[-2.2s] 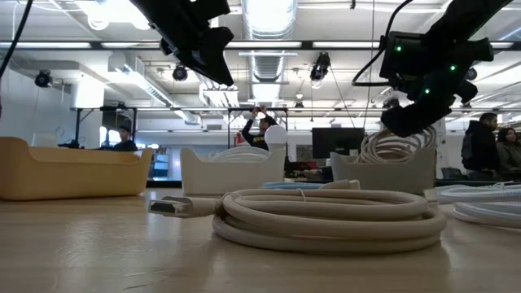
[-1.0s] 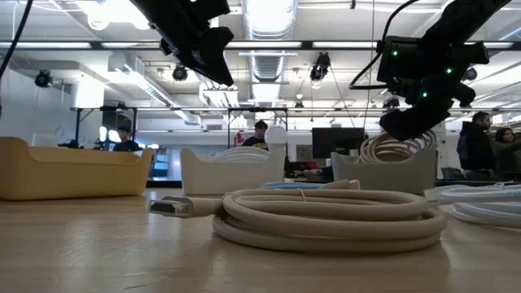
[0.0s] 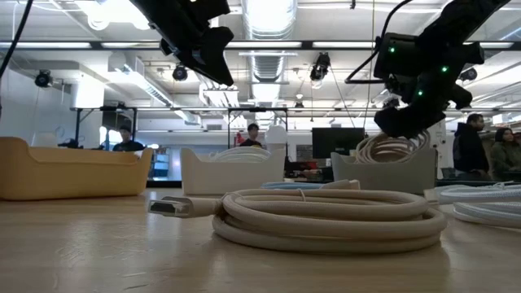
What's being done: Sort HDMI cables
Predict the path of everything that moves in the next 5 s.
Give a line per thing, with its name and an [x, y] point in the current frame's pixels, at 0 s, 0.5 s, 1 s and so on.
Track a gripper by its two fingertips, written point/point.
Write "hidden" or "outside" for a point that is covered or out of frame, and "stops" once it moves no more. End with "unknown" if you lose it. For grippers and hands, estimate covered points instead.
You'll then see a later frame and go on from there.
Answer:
coiled light blue HDMI cable: [305, 194] [305, 194] [305, 194] [305, 194] [305, 194] [305, 194] [305, 194] [305, 194] [305, 193] [304, 187] [295, 163]
robot's left gripper: [220, 80]/[228, 82] [220, 80]/[228, 82] [220, 79]/[228, 82] [220, 80]/[228, 82] [221, 78]/[230, 81] [231, 79]/[237, 79] [221, 38]/[225, 32] [203, 22]/[205, 14] [202, 49]/[204, 45] [200, 52]/[204, 48] [204, 84]/[212, 73]
robot's right gripper: [408, 137]/[410, 136] [406, 140]/[411, 138] [399, 135]/[408, 131] [382, 115]/[389, 113] [373, 109]/[379, 108] [368, 111]/[373, 110] [356, 103]/[362, 105] [329, 117]/[337, 123] [332, 182]/[343, 183] [331, 199]/[334, 199] [302, 148]/[303, 148]

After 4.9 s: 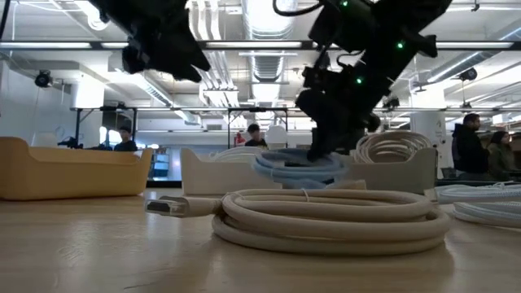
coiled light blue HDMI cable: [300, 168] [277, 141] [255, 114] [249, 125] [237, 113] [181, 85] [108, 108] [78, 128] [75, 145] [79, 155] [83, 170]
robot's left gripper: [199, 77]/[207, 68] [210, 111]/[219, 99] [217, 106]/[226, 95] [219, 104]/[222, 101] [207, 91]/[209, 88] [158, 63]/[160, 61] [80, 74]/[82, 73] [75, 106]/[77, 106] [69, 125]/[72, 125] [63, 126]/[71, 126] [85, 82]/[95, 78]
robot's right gripper: [311, 158]/[312, 158] [276, 115]/[276, 115] [268, 103]/[269, 103] stops

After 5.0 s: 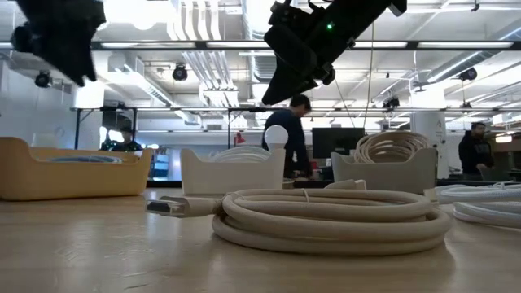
coiled beige HDMI cable: [323, 220] [323, 220] [323, 220] [323, 219] [328, 210] [343, 163] [360, 118] [381, 126] [385, 139] [389, 151] [391, 153]
robot's left gripper: [85, 82]/[95, 78] [161, 56]/[166, 47] [167, 73]/[172, 68] stops
robot's right gripper: [265, 103]/[269, 103] [265, 106]/[269, 108] [295, 126]/[289, 136] [318, 220]/[305, 217] [306, 216]/[302, 215] [338, 147]/[337, 145] [365, 90]/[367, 87] [392, 112]/[395, 108] [400, 130]/[404, 125] [399, 132]/[405, 123] [378, 117]/[385, 110]

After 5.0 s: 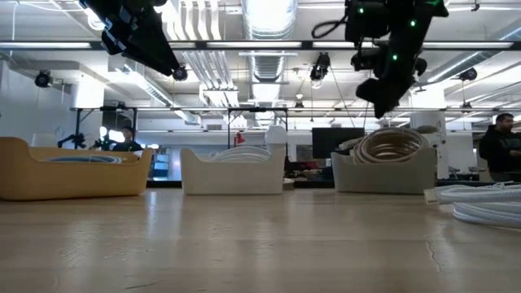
coiled white braided HDMI cable: [503, 204] [503, 204] [503, 204] [503, 204] [503, 197] [475, 120] [321, 116] [260, 123] [233, 143] [234, 154] [237, 158]
robot's right gripper: [378, 117]/[385, 110] [374, 104]/[375, 105] [468, 122]/[455, 132] outside outside/[514, 211] [465, 170]/[462, 172] [329, 83]/[329, 83] [264, 90]/[264, 90] [228, 115]/[228, 115] [240, 130]/[241, 128] [244, 135]/[247, 132]

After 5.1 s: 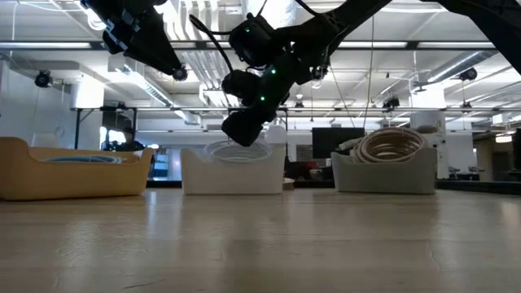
robot's left gripper: [171, 70]/[178, 67] [171, 70]/[178, 67] [171, 70]/[178, 67] [171, 70]/[178, 67] [173, 69]/[180, 65] [173, 68]/[180, 64] [174, 67]/[181, 63] [178, 63]/[186, 58] [212, 59]/[220, 47] [257, 62]/[265, 43] [271, 35]/[275, 11]
robot's right gripper: [242, 135]/[246, 131] [241, 108]/[246, 102] [307, 62]/[309, 60] [431, 72]/[421, 82] outside outside outside outside [365, 91]/[366, 90] [319, 65]/[321, 64] [311, 62]/[313, 61]

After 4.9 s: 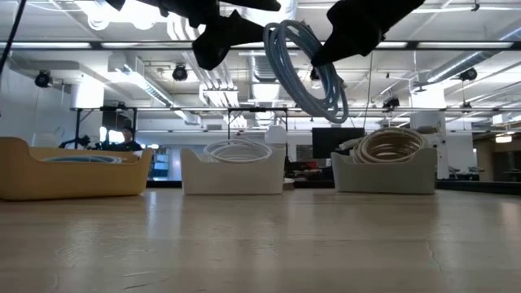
coiled light blue HDMI cable: [305, 71] [301, 71] [296, 71] [269, 80] [227, 94] [186, 108] [145, 115] [104, 120] [63, 125] [67, 137] [72, 148]
robot's left gripper: [271, 35]/[275, 10] [272, 43]/[277, 22] [269, 50]/[276, 33] [267, 55]/[268, 52] [253, 66]/[254, 65] [184, 74]/[184, 74] [112, 52]/[112, 52] [77, 76]/[77, 75] [54, 104]/[54, 103] [59, 99]/[61, 96] [96, 67]/[101, 65]
robot's right gripper: [314, 65]/[316, 63] [309, 59]/[311, 58] [306, 60]/[309, 59] [305, 64]/[307, 63] [304, 69]/[309, 70] [299, 66]/[304, 69] [300, 69]/[306, 71] stops

